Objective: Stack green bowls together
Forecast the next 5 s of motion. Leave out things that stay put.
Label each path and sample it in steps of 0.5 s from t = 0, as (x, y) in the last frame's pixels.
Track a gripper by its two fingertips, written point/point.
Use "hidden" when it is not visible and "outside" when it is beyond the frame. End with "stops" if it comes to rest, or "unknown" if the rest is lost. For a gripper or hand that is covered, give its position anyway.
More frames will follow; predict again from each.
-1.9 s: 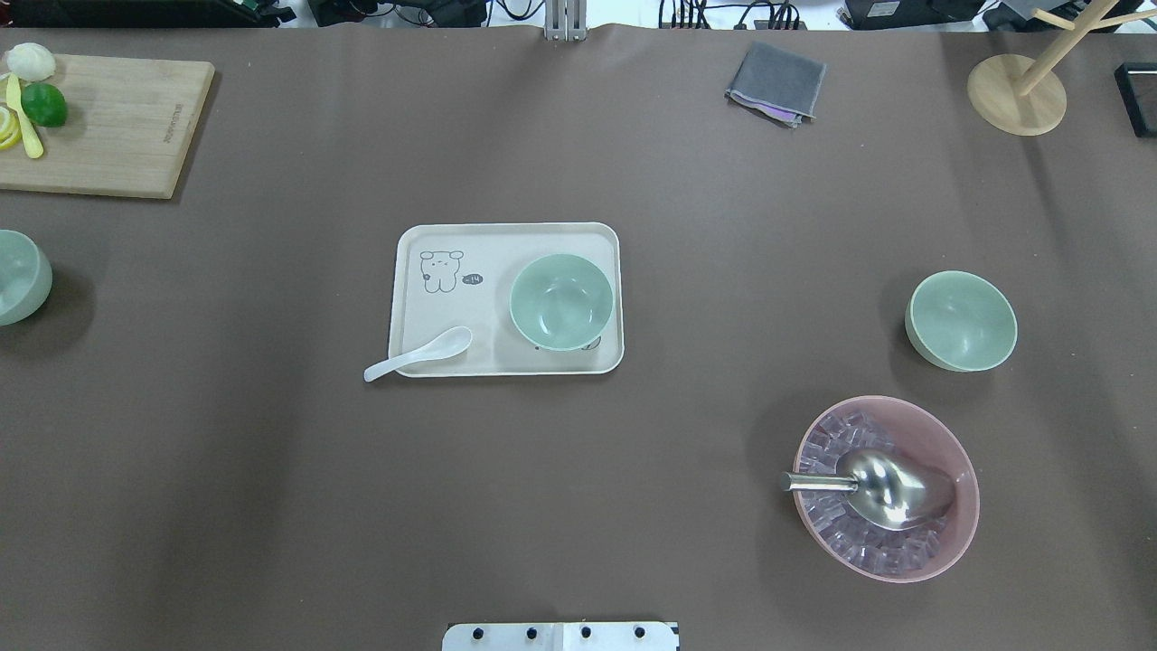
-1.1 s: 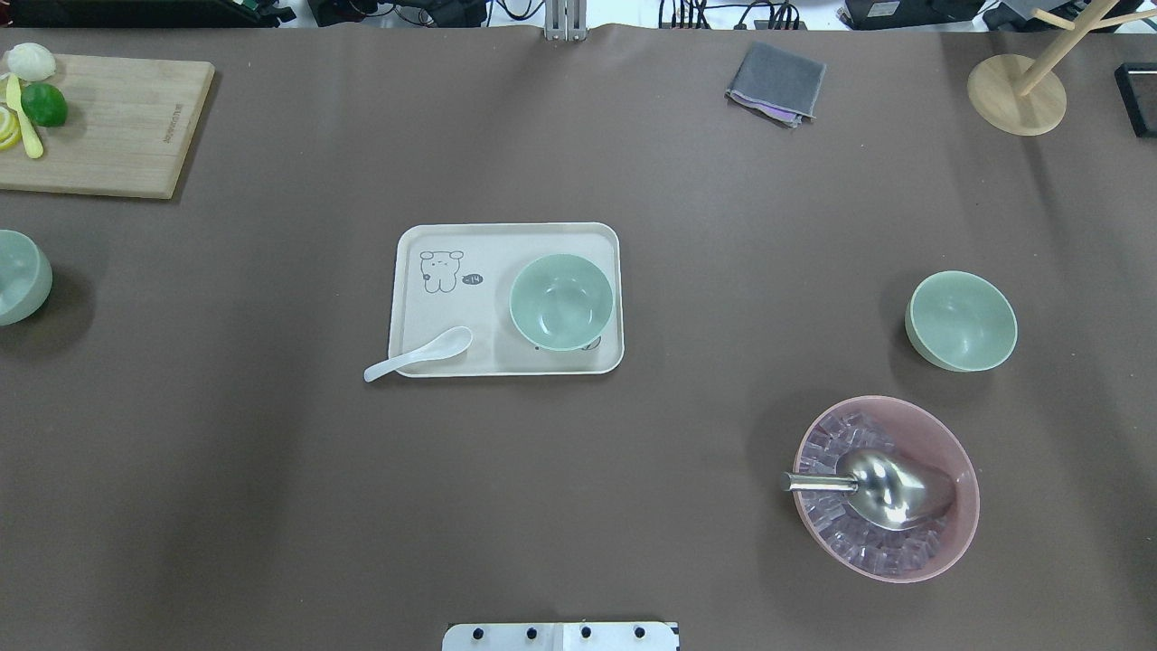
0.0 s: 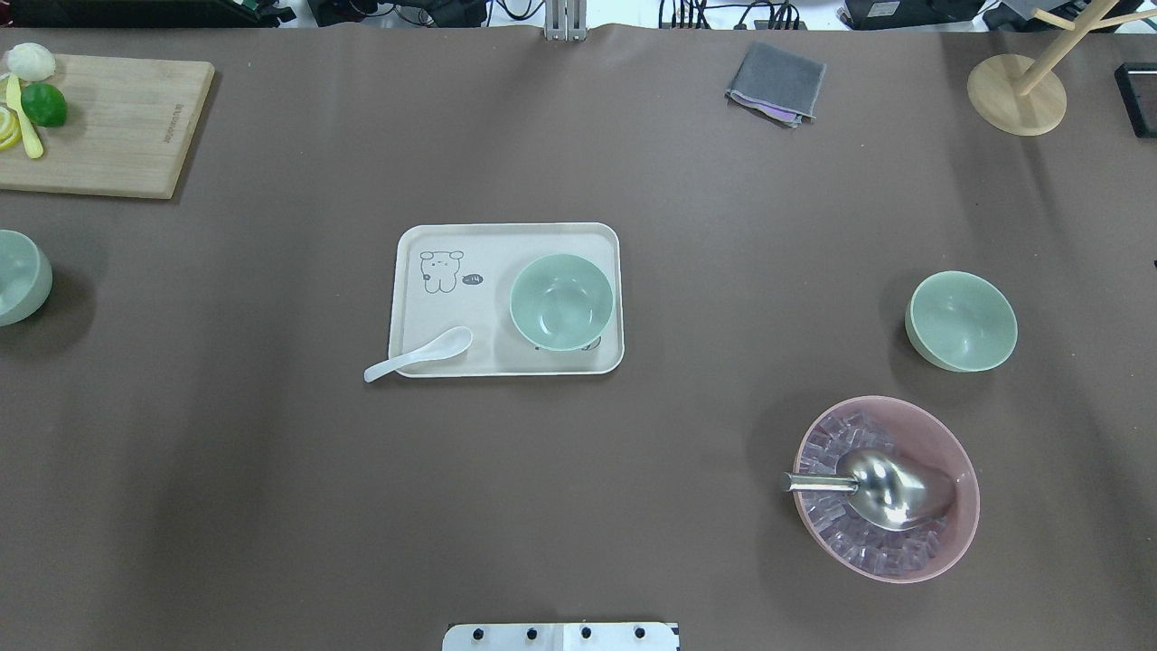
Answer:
green bowl: (0, 277) (0, 277) (0, 277) (0, 277) (0, 277) (0, 277) (6, 280) (61, 223) (204, 215) (411, 237) (530, 273)
robot's left gripper: outside outside outside outside outside outside outside (11, 224)/(13, 225) (150, 223)/(152, 223) (364, 251)/(367, 250) (472, 287)/(474, 286)
robot's right gripper: outside (1066, 252)/(1135, 237) (1051, 250)/(1121, 235) stops

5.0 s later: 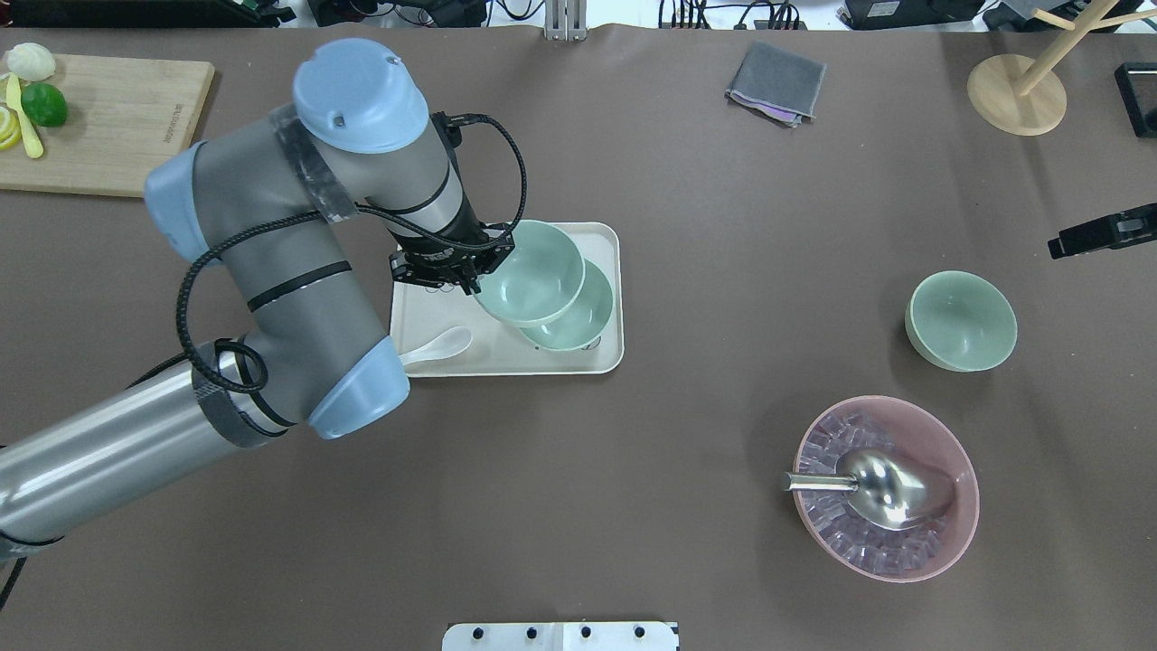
green bowl: (530, 273) (543, 280) (556, 287) (569, 294) stops
robot's left gripper: (472, 287)/(474, 286) (508, 310)/(511, 309) (517, 307)/(519, 307) (518, 306)/(520, 305) (517, 305)/(520, 304) (518, 304)/(521, 304) (519, 303)/(521, 303) (496, 294)/(540, 282) (406, 259)/(477, 242) (147, 195)/(222, 204) outside
robot's right gripper: (1056, 248)/(1127, 234) (1055, 247)/(1126, 232) (1054, 247)/(1125, 232) (1053, 246)/(1124, 231) (1053, 246)/(1124, 231) (1052, 245)/(1123, 230) (1052, 245)/(1123, 230) (1052, 245)/(1123, 230) (1054, 249)/(1125, 236) (1047, 271)/(1116, 262) (1016, 299)/(1077, 295)

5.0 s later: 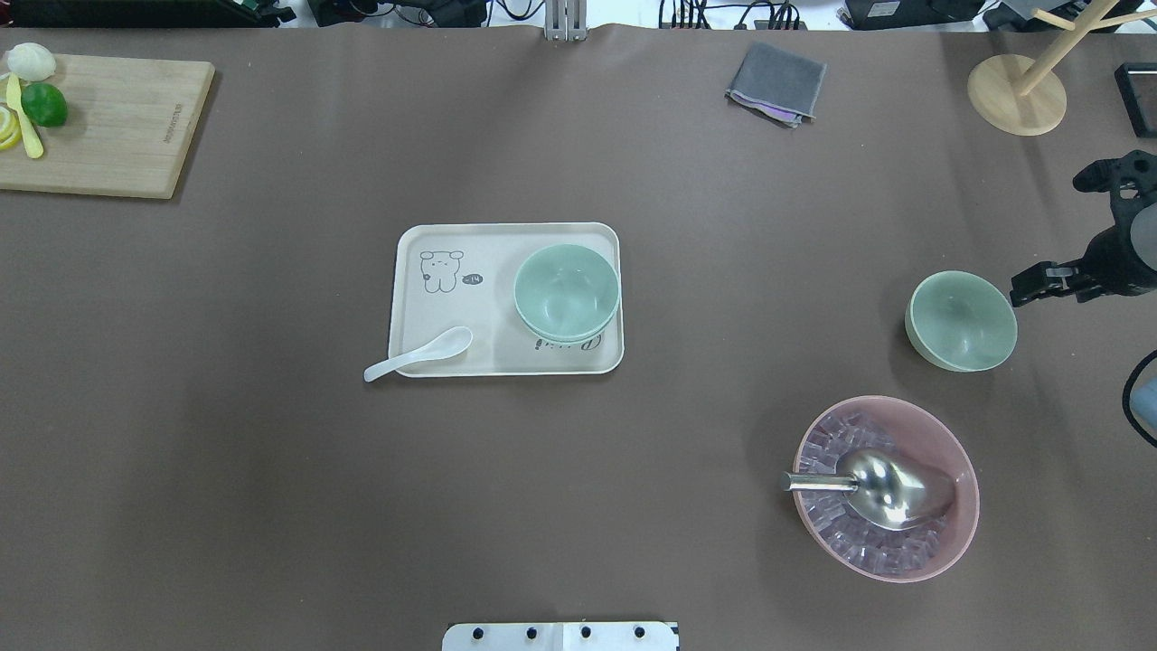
green bowl: (962, 322) (962, 322) (961, 322) (948, 321) (882, 287) (787, 266) (691, 269) (595, 272) (570, 276) (566, 279) (562, 283)
robot's right gripper: (1016, 299)/(1077, 295) (984, 319)/(1034, 318) (984, 327)/(1014, 326) (986, 325)/(1001, 325) (947, 294)/(950, 294) (799, 252)/(802, 253) (692, 252)/(695, 253) (634, 282)/(637, 283) (618, 291)/(621, 291) stops

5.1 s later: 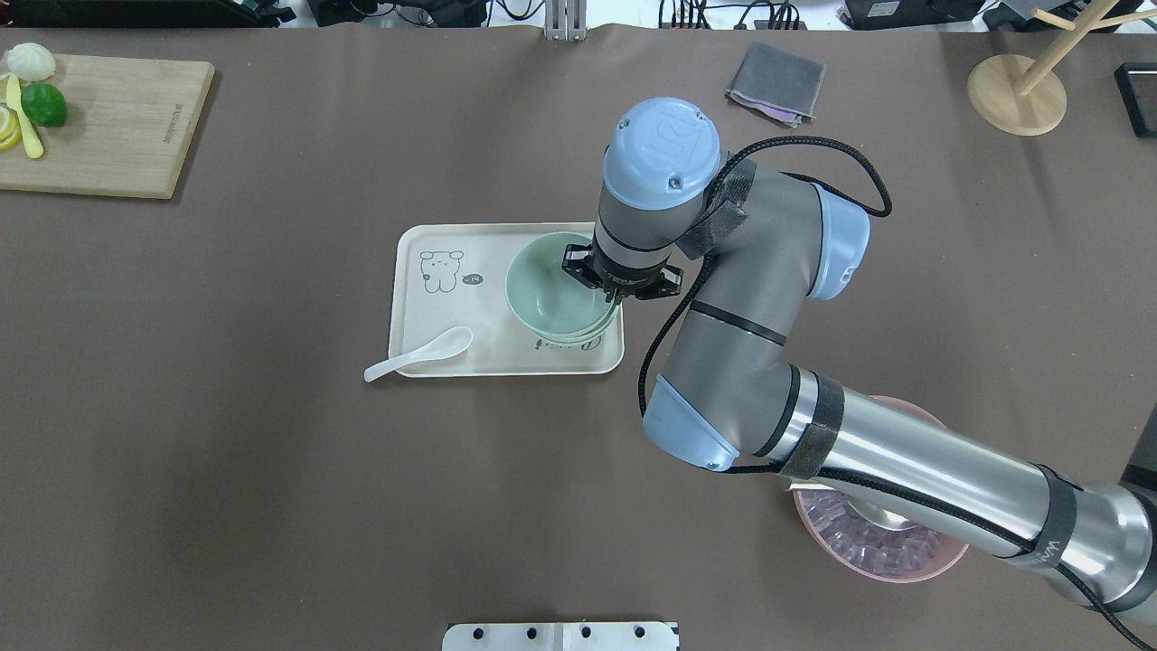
robot's right gripper: (615, 294)/(617, 294) (623, 287)/(626, 288) (622, 286)/(624, 287) (620, 288)/(623, 288) (620, 292)/(622, 293) (622, 295)/(625, 295) (617, 294)/(620, 295) (610, 293)/(614, 293) (581, 274)/(632, 284) (651, 223)/(721, 231) (846, 193)/(922, 184)

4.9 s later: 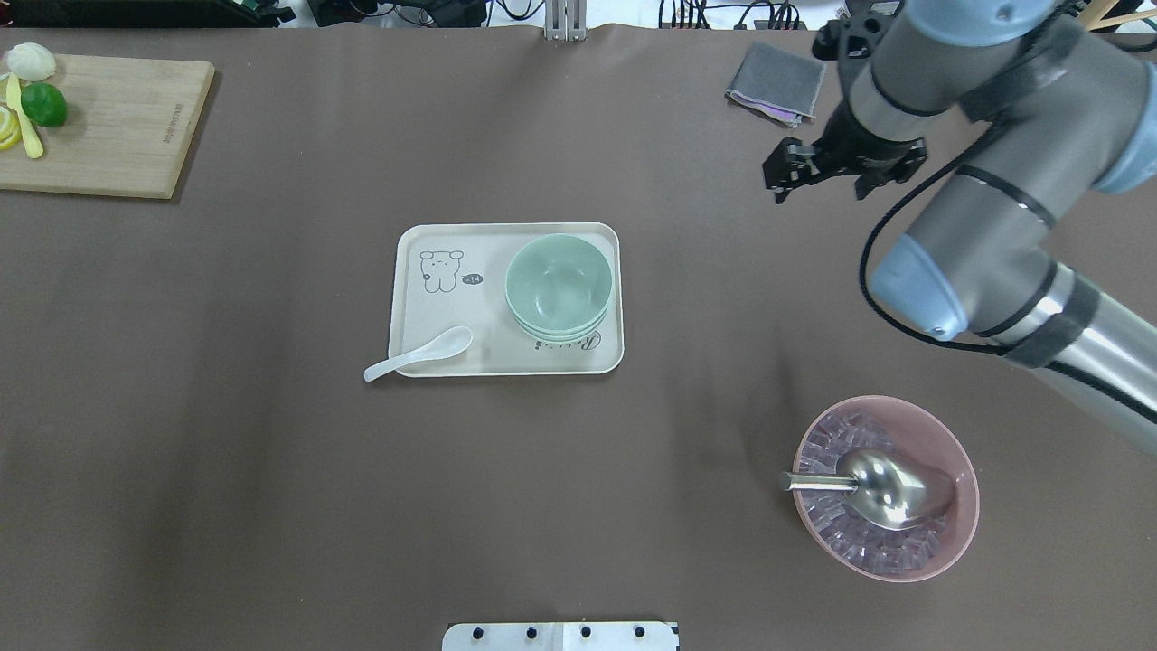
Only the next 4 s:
robot's right gripper: (783, 196)/(856, 192) (1038, 216)/(1116, 200) outside outside outside outside outside stops

